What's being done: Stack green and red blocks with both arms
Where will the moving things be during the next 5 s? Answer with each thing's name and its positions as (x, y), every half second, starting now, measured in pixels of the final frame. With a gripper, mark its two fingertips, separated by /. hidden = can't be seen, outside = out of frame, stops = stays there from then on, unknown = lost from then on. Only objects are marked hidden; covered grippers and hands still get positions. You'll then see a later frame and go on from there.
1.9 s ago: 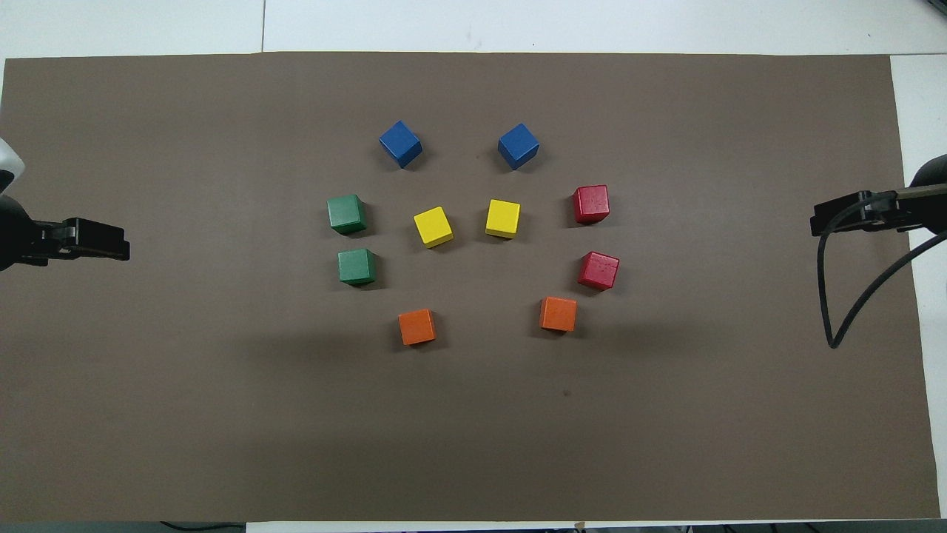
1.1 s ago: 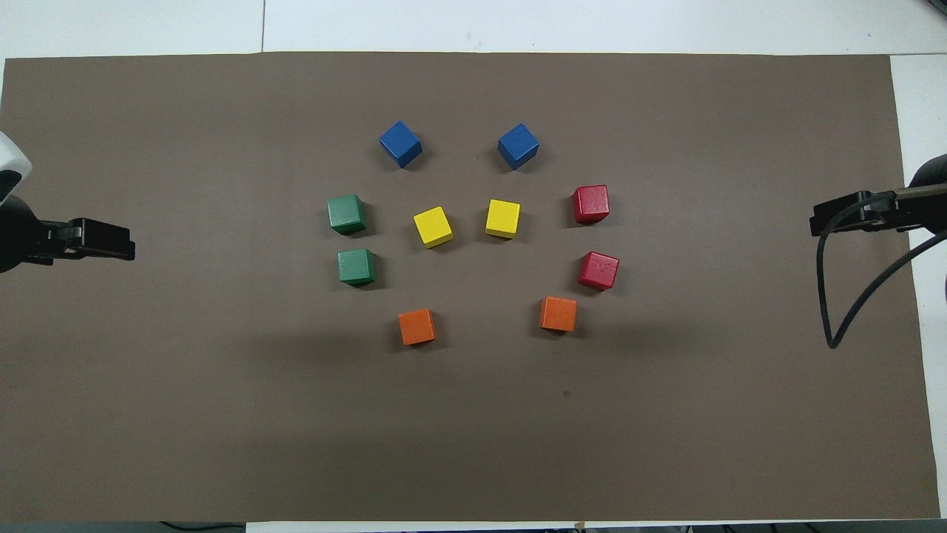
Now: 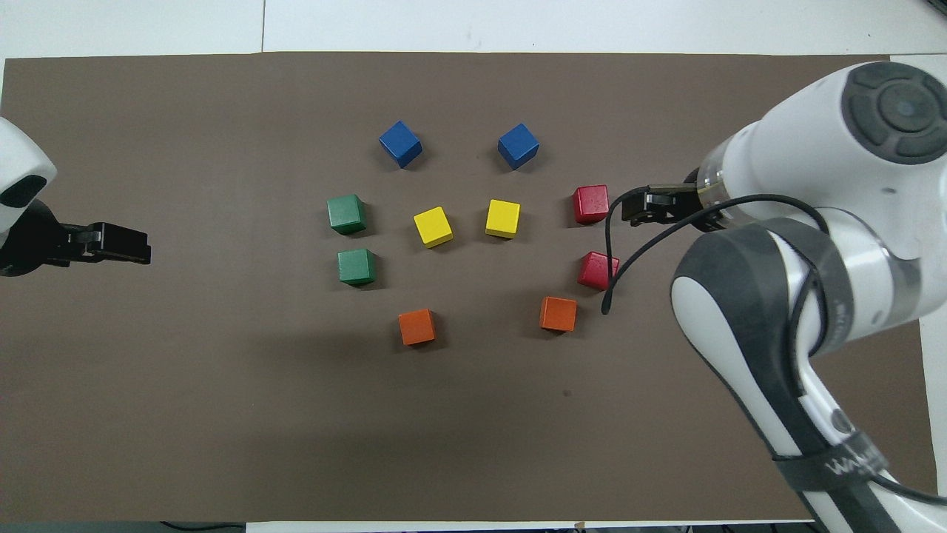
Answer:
green block: (355, 266) (355, 266) (355, 266) (355, 266) (355, 266) (355, 266) (357, 269) (316, 258) (170, 267) (139, 293) (152, 302)
red block: (598, 271) (598, 271) (598, 271) (598, 271) (598, 271) (598, 271) (622, 256) (699, 230) (734, 228) (742, 232) (745, 234)
robot's left gripper: (160, 250)/(84, 252) (323, 253)/(259, 257) (380, 261)/(325, 264) (390, 266)/(338, 270) (388, 264)/(337, 268) (388, 261)/(338, 265) (378, 266)/(348, 268) (322, 251)/(289, 255) (146, 268)/(111, 270) (163, 297)/(132, 298) (171, 301)/(140, 301)
robot's right gripper: (681, 225)/(619, 217) (664, 250)/(608, 237) (645, 248)/(591, 232) (626, 255)/(575, 239) (626, 264)/(576, 248) (627, 272)/(577, 256) (625, 261)/(595, 255) (737, 216)/(706, 218) (758, 219)/(728, 224) stops

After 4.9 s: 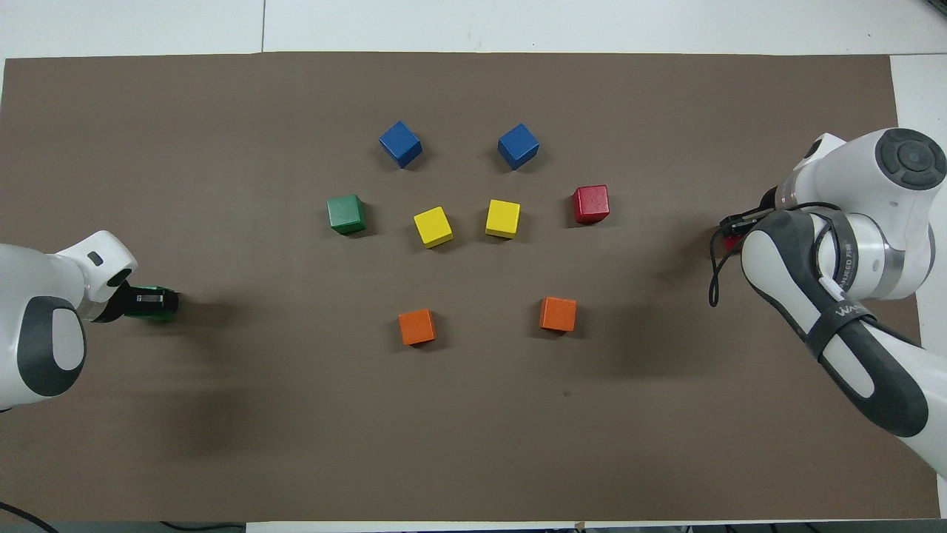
green block: (346, 215) (346, 215) (346, 215) (346, 215) (346, 215) (346, 215) (346, 215) (346, 216) (345, 218) (296, 204) (185, 230)
robot's left gripper: (170, 301)/(139, 301) (172, 300)/(142, 299) (176, 301)/(125, 295) (157, 248)/(100, 241) (291, 191)/(232, 196) (355, 183)/(303, 193) (371, 203)/(322, 213) (371, 208)/(331, 216) (362, 213)/(333, 218) (331, 194)/(299, 201) (198, 218)/(161, 221)
robot's right gripper: (759, 223)/(730, 229) (764, 227)/(734, 233) (771, 225)/(730, 234) (789, 215)/(736, 226) (767, 190)/(707, 194) (660, 188)/(602, 192) (633, 184)/(579, 186) (622, 184)/(570, 185) (616, 198)/(566, 200) (615, 202)/(586, 203) (689, 183)/(656, 185)

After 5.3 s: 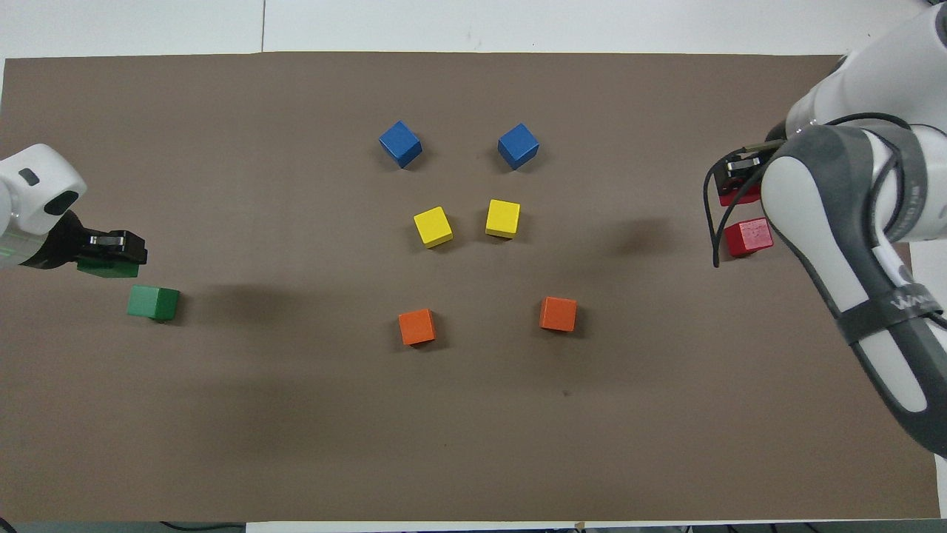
green block: (109, 258) (101, 278) (125, 298) stops
red block: (741, 185) (770, 208) (778, 221) (778, 224) (769, 230) stops
robot's left gripper: (135, 257)/(98, 258) (138, 284)/(105, 282) (147, 296)/(115, 293) (150, 298)/(119, 295) (150, 296)/(119, 292) (152, 297)/(117, 292) (161, 299)/(107, 291) (112, 260)/(51, 251) (69, 248)/outside (41, 242)/outside (66, 234)/outside
robot's right gripper: (761, 184)/(727, 189) (806, 215)/(771, 221) (794, 218)/(762, 223) (794, 221)/(763, 227) (784, 228)/(754, 234) stops

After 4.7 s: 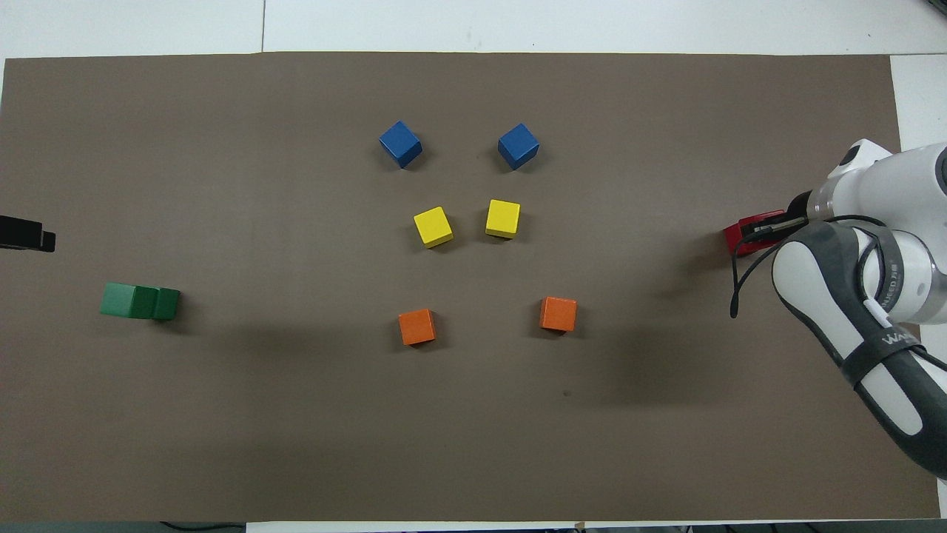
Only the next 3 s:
robot's right gripper: (777, 227)/(747, 233) (778, 227)/(748, 233) (795, 223)/(742, 233) (799, 225)/(745, 235) (839, 229)/(772, 240) (883, 257)/(804, 272) (870, 246)/(794, 260)

